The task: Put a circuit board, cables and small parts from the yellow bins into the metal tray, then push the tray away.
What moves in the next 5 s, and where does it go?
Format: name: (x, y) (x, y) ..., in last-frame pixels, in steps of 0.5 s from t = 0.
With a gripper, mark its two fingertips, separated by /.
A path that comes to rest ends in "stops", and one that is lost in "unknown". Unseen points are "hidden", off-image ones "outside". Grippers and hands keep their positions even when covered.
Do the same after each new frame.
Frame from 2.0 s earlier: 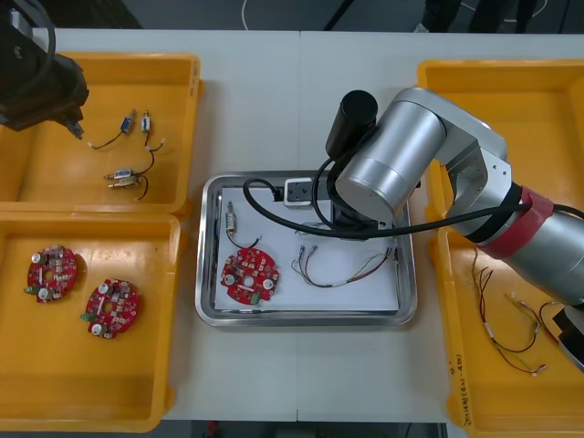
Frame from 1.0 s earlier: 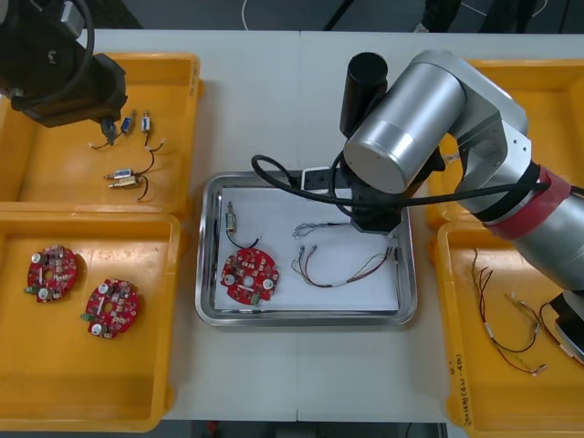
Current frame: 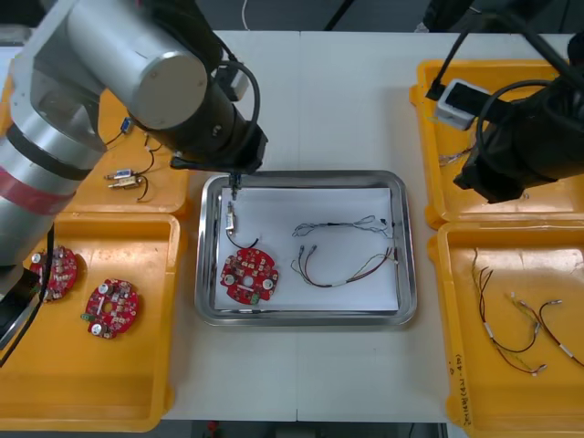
blue solenoid with black wire: (235, 181) (245, 198) (255, 215) stops
robot's left gripper: (245, 168)/(239, 168) (272, 200)/(271, 200) (270, 204)/(269, 204) (282, 206)/(256, 201) (273, 198)/(245, 194) (241, 175)/(210, 174) (183, 165)/(151, 166) (96, 194)/(63, 201) (50, 236)/(16, 239) (34, 260)/outside (42, 246)/(7, 250)
robot's right gripper: (458, 183)/(476, 154) (541, 185)/(571, 163) outside outside outside outside (582, 262)/outside (569, 259)/outside (490, 271)/(519, 257) (410, 273)/(431, 248) (350, 294)/(364, 261)

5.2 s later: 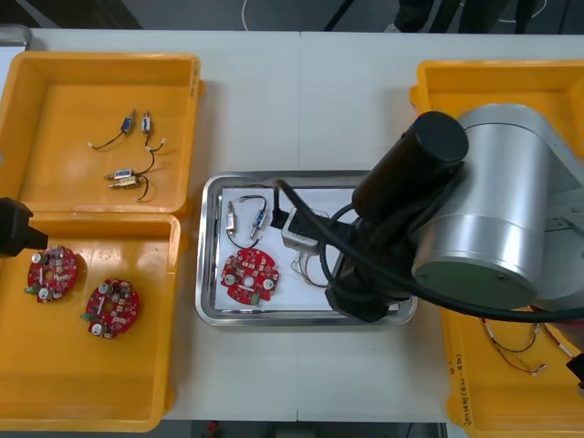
blue solenoid with black wire: (258, 217) (258, 217) (258, 217) (258, 217) (258, 217) (258, 217) (258, 217) (257, 216) (251, 202) (249, 183) (249, 162)
silver solenoid with black wire: (232, 224) (232, 224) (232, 224) (232, 224) (232, 224) (232, 224) (232, 224) (230, 222) (224, 209) (222, 190) (223, 169)
round red circuit board: (249, 276) (249, 276) (249, 276) (249, 276) (249, 276) (249, 276) (249, 276) (247, 274) (242, 259) (240, 238) (239, 216)
grey twisted cable: (344, 226) hidden (344, 226) (344, 226) (344, 226) (344, 226) (344, 226) (342, 224) (336, 209) (332, 190) (330, 172)
red, black and yellow cable: (343, 270) (343, 270) hidden (343, 270) (343, 270) (343, 270) (343, 270) (341, 268) (336, 252) (332, 232) hidden
metal tray with white liner: (306, 247) (306, 247) (306, 247) (306, 247) (306, 247) (306, 247) (306, 248) (304, 246) (298, 230) (295, 210) (294, 189)
robot's right gripper: (336, 297)/(349, 264) (312, 300)/(317, 266) (308, 321)/(307, 287) (306, 333)/(304, 301) (306, 340)/(304, 308) (301, 336)/(300, 305) (299, 338)/(299, 307) (300, 327)/(300, 316) (288, 307)/(288, 297) (291, 283)/(291, 274) (286, 258)/(286, 250)

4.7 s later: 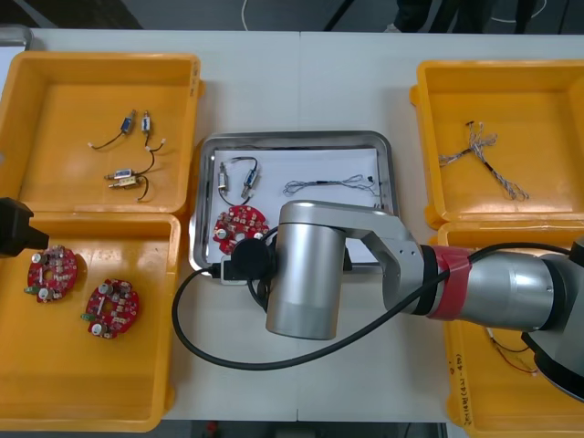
blue solenoid with black wire: (250, 176) (248, 153) (253, 131) (252, 116) (252, 101) (255, 93) (258, 87) (261, 81) stops
silver solenoid with black wire: (224, 183) (223, 160) (227, 137) (227, 122) (227, 106) (230, 98) (233, 92) (237, 86) stops
round red circuit board: (241, 231) (238, 206) (242, 181) (242, 164) (242, 148) (245, 140) (248, 133) (251, 126) stops
grey twisted cable: (332, 184) (328, 163) (330, 142) (329, 126) (327, 110) (329, 102) (332, 96) (335, 90) hidden hidden hidden
red, black and yellow cable: (332, 225) hidden hidden hidden (328, 142) (330, 137) (333, 130) (335, 124) stops
metal tray with white liner: (295, 203) (293, 181) (296, 157) (295, 140) (294, 124) (296, 115) (298, 108) (301, 102) stops
robot's right gripper: (290, 275)/(290, 266) (284, 249)/(284, 241) (285, 222)/(286, 215) (286, 201)/(287, 194) (284, 183)/(284, 177) (286, 174)/(286, 167) (291, 164)/(291, 158) (294, 163)/(295, 149) (305, 176)/(308, 149) (302, 191)/(310, 163) (316, 216)/(333, 187)

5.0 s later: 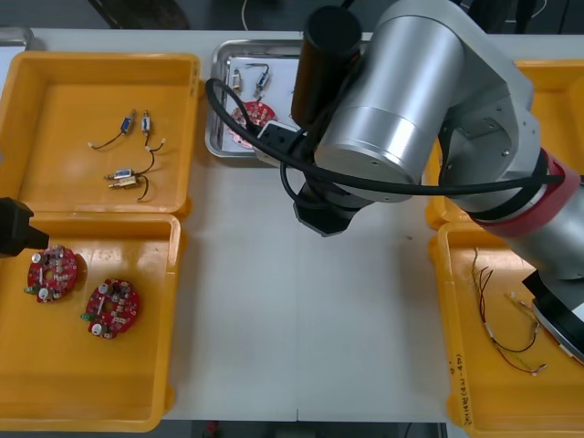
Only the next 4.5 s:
robot's right gripper: (316, 216)/(333, 187) (356, 202)/(383, 181) (436, 188)/(467, 178) (528, 221)/(563, 217) (566, 256)/outside (570, 271)/outside stops

